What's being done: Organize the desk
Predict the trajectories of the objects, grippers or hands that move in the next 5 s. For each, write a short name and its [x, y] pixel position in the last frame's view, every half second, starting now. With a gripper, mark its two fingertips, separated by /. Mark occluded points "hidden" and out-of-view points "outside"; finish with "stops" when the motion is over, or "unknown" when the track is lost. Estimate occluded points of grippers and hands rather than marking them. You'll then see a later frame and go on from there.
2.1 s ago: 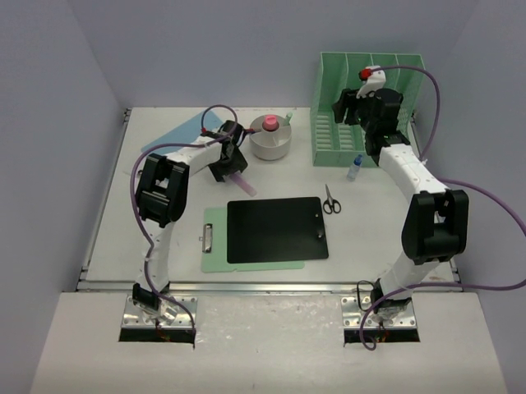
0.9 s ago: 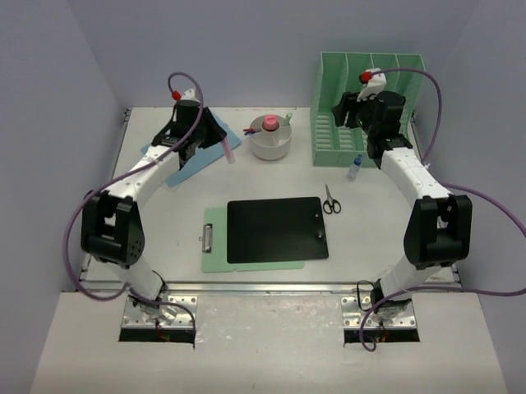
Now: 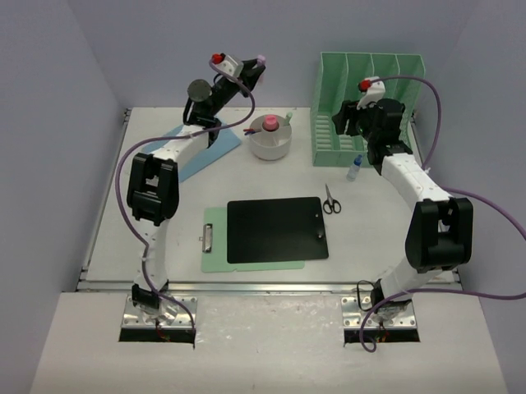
pink-purple highlighter: [261, 70] [274, 96] [275, 107] [281, 120] stops
small clear bottle with blue cap: [354, 168] [354, 168] [354, 168] [354, 168] [354, 168] hidden hidden [354, 168] [351, 168] [306, 117] [288, 119]
robot's left gripper: [260, 61]/[263, 64] [275, 87]/[278, 90] [277, 97]/[279, 100] [272, 90]/[284, 100] [234, 34]/[256, 49] [192, 91]/[217, 103] [195, 108]/[219, 119] [197, 108]/[220, 119] [197, 107]/[220, 119] [200, 120]/[222, 130] [200, 120]/[222, 131]
robot's right gripper: [334, 117]/[350, 114] [337, 119]/[353, 116] [339, 122]/[355, 120] [339, 123]/[355, 120] [337, 142]/[349, 137] [329, 195]/[338, 190] [343, 175]/[360, 172] [347, 167]/[361, 166] [348, 162]/[355, 161] [306, 102]/[312, 99] [284, 112]/[289, 109]

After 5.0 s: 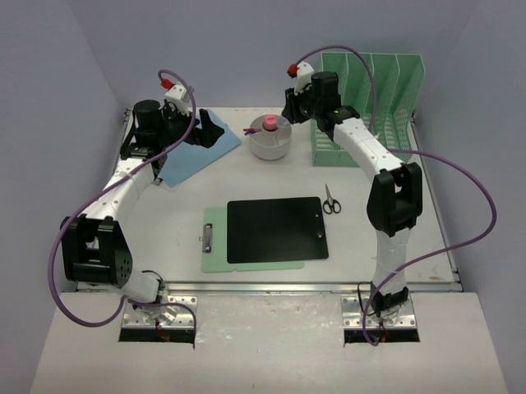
small clear bottle with blue cap: [288, 119] [287, 129] [285, 132] stops
black-handled scissors: [330, 201] [330, 201] [330, 201] [330, 201] [330, 201] [330, 201] [330, 201] [330, 201] [331, 201] [330, 200] [318, 200]
robot's left gripper: [200, 120]/[222, 131] [201, 121]/[222, 131] [201, 121]/[222, 132] [200, 121]/[222, 132] [189, 118]/[214, 126] [176, 127]/[203, 129] [176, 131]/[204, 134] [179, 131]/[206, 134] [180, 131]/[206, 134] [192, 126]/[215, 142] [273, 176]/[268, 203]
robot's right gripper: [284, 112]/[289, 109] [285, 121]/[290, 118] [284, 125]/[289, 121] [279, 128]/[292, 121] [316, 152]/[320, 150] [334, 209]/[337, 208] [334, 204]/[338, 203] [337, 203]/[340, 202] [337, 205]/[340, 204] [339, 201]/[339, 201] [324, 199]/[324, 199]

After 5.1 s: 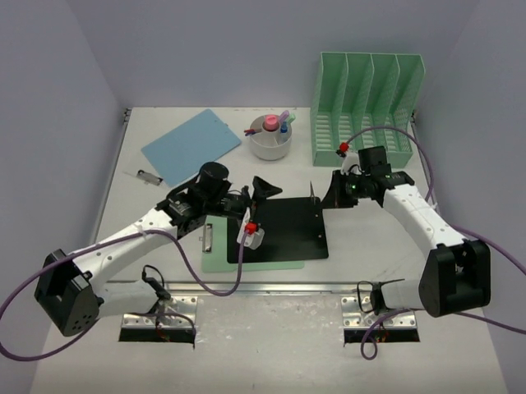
black-handled scissors: [314, 199] [300, 207] [296, 211] [291, 218] [282, 221] [265, 133] [266, 126] [269, 129] [269, 136] stops
robot's left gripper: [283, 195]/[274, 216] [304, 219]/[293, 230] [301, 227]/[299, 229] [298, 227]/[298, 227] [291, 231]/[291, 231] [267, 126]/[267, 126] [266, 121]/[266, 121] [268, 124]/[268, 124] [269, 128]/[269, 133] [250, 99]/[253, 112] [142, 114]/[149, 128]
robot's right gripper: [320, 207]/[320, 207] [307, 216]/[307, 216] [304, 220]/[304, 220] [298, 226]/[311, 226] [307, 155]/[323, 155] [320, 159]/[338, 161] [322, 159]/[340, 161] [321, 162]/[340, 164] [322, 162]/[341, 164] [323, 164]/[342, 164] [322, 169]/[341, 168]

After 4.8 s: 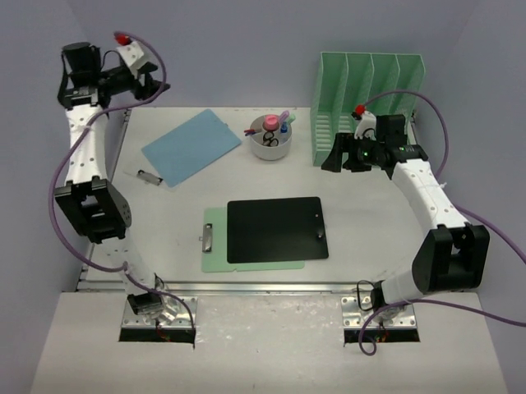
black clipboard: [276, 230] [276, 230] [276, 230] [275, 230] [275, 230] [274, 225] [275, 218] [274, 212] [271, 210] [271, 217] [272, 223]
robot's left gripper: [162, 70]/[171, 85] [152, 165]/[152, 178] [173, 175]/[171, 190] [224, 202]/[222, 214] [240, 218]/[239, 227] [241, 219]/[241, 226] [253, 200]/[252, 225] [276, 140]/[275, 168] [284, 157]/[282, 178] [283, 179]/[283, 180] [274, 187]/[274, 187]
robot's right gripper: [323, 167]/[341, 167] [322, 171]/[340, 170] [320, 217]/[336, 220] [319, 234]/[333, 239] [313, 236]/[324, 242] [314, 243]/[315, 243] [321, 226]/[321, 226] [325, 209]/[325, 209] [319, 203]/[319, 203] [321, 203]/[321, 203] [313, 198]/[323, 185]

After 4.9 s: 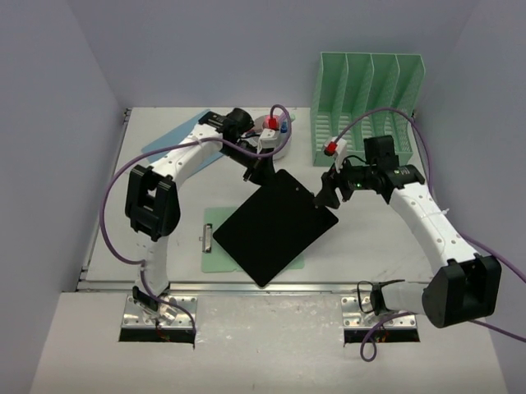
black clipboard: [275, 227] [263, 210] [265, 211] [266, 211] [265, 212] [276, 201] [331, 143] [392, 96] [433, 85] [421, 86] [414, 87]
robot's left gripper: [279, 187]/[279, 187] [258, 173]/[258, 173] [258, 174]/[258, 174] [258, 174]/[258, 174] [258, 174]/[258, 174] [258, 158]/[250, 181] [200, 117]/[211, 146] [182, 105]/[204, 132] [187, 106]/[208, 131] [192, 110]/[211, 134] [193, 111]/[212, 135]
robot's right gripper: [314, 200]/[322, 188] [319, 196]/[328, 189] [308, 191]/[314, 187] [297, 183]/[301, 180] [293, 182]/[293, 182] [300, 174]/[301, 174] [349, 127]/[350, 127] [406, 80]/[407, 80] [450, 66]/[450, 65] [436, 66]/[437, 66] [431, 63]/[432, 63]

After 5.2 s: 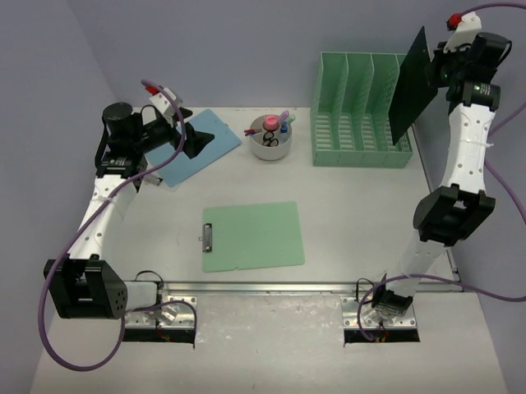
black clipboard: [413, 88] [401, 99] stops
green clipboard: [252, 236] [252, 236] [252, 236] [252, 236] [252, 236] [253, 237] [258, 231] [263, 214] [266, 210] [269, 210] [272, 212]
robot's left gripper: [194, 113]/[213, 136] [188, 126]/[210, 140] [168, 165]/[195, 166] [185, 205]/[209, 207] [194, 227]/[212, 228] [205, 232]/[217, 233] [212, 227]/[216, 227] [213, 214]/[217, 213] [216, 217]/[220, 215] [220, 224]/[224, 222] [213, 228]/[235, 215]
robot's right gripper: [429, 68]/[429, 68] [415, 83]/[425, 82] [424, 73]/[443, 71] [385, 78]/[405, 70] [365, 123]/[381, 117] [362, 126]/[378, 121] [329, 159]/[342, 150] [281, 224]/[286, 199] [258, 266]/[250, 241] [237, 248]/[229, 230] [231, 239]/[231, 239]

